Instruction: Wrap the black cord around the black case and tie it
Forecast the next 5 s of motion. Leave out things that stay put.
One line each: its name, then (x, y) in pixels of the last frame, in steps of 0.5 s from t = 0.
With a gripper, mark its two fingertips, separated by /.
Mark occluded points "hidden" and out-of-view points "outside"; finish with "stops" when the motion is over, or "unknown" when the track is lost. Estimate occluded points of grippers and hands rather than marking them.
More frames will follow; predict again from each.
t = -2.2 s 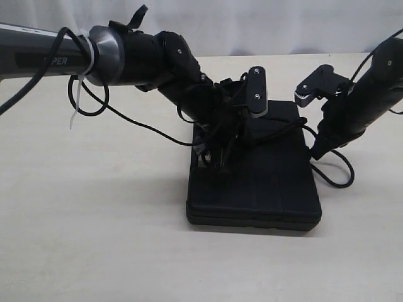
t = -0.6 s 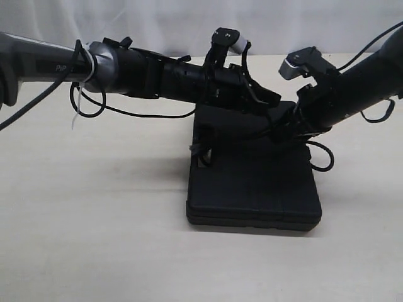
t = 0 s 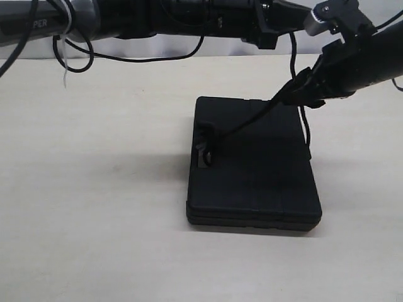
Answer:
black cord: (261, 116) (264, 128) (264, 127) (265, 130) (265, 133) (266, 136) (273, 136) (282, 133) (280, 130) (291, 130) (292, 132)
robot's left gripper: (316, 18)/(316, 18) (318, 14)/(319, 15) (318, 13)/(318, 14) (319, 14)/(320, 15) (324, 17)/(325, 17) (326, 20)/(326, 20) (303, 62)/(307, 88) (262, 87)/(268, 115) (274, 135)/(275, 146) (257, 138)/(257, 139) (249, 138)/(249, 139)
robot's right gripper: (280, 101)/(302, 89) (298, 124)/(313, 115) (297, 87)/(322, 79) (292, 130)/(314, 123) (296, 99)/(321, 92) (288, 95)/(293, 93) (319, 101)/(322, 100) (328, 100)/(331, 99) (322, 78)/(325, 78) (370, 93)/(373, 94) (370, 119)/(373, 120)

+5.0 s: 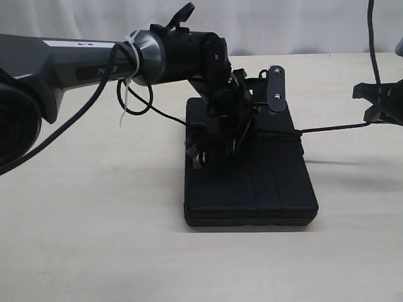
black case: (248, 162) (247, 162) (247, 162) (246, 162) (247, 160) (249, 159) (253, 157) (272, 154) (280, 156) stops
black cord: (292, 132) (290, 133) (288, 134) (285, 134) (288, 131) (292, 127) (295, 124) (299, 122) (301, 125) (298, 126) (292, 126)
robot's left gripper: (249, 136)/(249, 137) (241, 127)/(237, 150) (232, 149)/(232, 151) (223, 137)/(223, 138) (224, 138)/(224, 139) (224, 138)/(224, 139) (222, 142)/(223, 143) (217, 144)/(219, 162) (216, 138)/(218, 160) (197, 134)/(198, 137) (197, 134)/(197, 137)
robot's right gripper: (370, 120)/(373, 121) (382, 121)/(385, 122) (390, 121)/(393, 122) (397, 129)/outside (321, 140)/(339, 125) (325, 131)/(327, 129) (338, 104)/(341, 102) (337, 101)/(340, 99) (339, 109)/(341, 107) (369, 117)/(395, 107) (387, 123)/outside

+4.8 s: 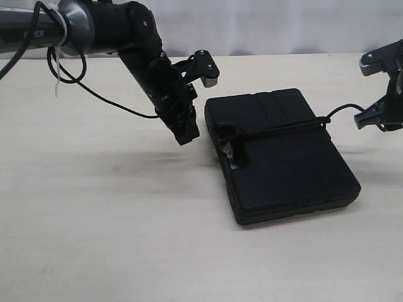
black case: (280, 156) (280, 156) (269, 156) (254, 155) (247, 155) stops
black cord: (292, 126) (292, 126) (290, 126) (284, 127) (278, 127) (277, 126) (276, 126) (274, 130) (272, 133) (274, 132) (282, 131)
robot's left gripper: (197, 134)/(197, 137) (197, 135)/(197, 137) (197, 135)/(197, 137) (197, 135)/(198, 137) (203, 134)/(204, 137) (203, 133)/(204, 136) (208, 137)/(209, 140) (209, 137)/(209, 140) stops
robot's right gripper: (390, 126)/outside (372, 119)/(376, 118) (346, 174)/(349, 173) (305, 168)/(307, 167) (327, 142)/(339, 131) (328, 125)/(342, 112) (335, 127)/(343, 119) (341, 128)/(343, 126) (355, 156)/(356, 154) (354, 173)/(371, 153) (369, 130)/(372, 128)

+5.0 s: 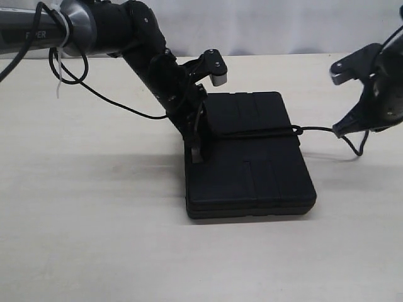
robot's left gripper: (211, 138)/(212, 141) (212, 138)/(212, 141) (213, 137)/(214, 140) (213, 137)/(214, 140) (213, 137)/(214, 140) (213, 137)/(214, 140) (213, 137)/(214, 140) (213, 137)/(214, 140) (211, 131)/(211, 134) (212, 104)/(212, 104) (208, 3)/(208, 3)
robot's right gripper: (369, 130)/(372, 128) (368, 113)/(370, 113) (384, 143)/(386, 143) (395, 135)/(401, 136) (306, 122)/(329, 114) (331, 150)/(340, 144) (343, 163)/(345, 161) (357, 160)/(376, 144) (338, 119)/(359, 101) (335, 49)/(338, 47) outside

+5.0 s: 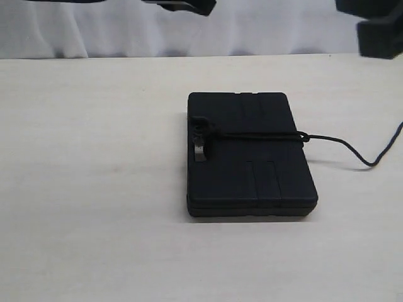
robot's left gripper: (211, 9)/(211, 9) outside outside outside outside outside outside outside outside outside outside

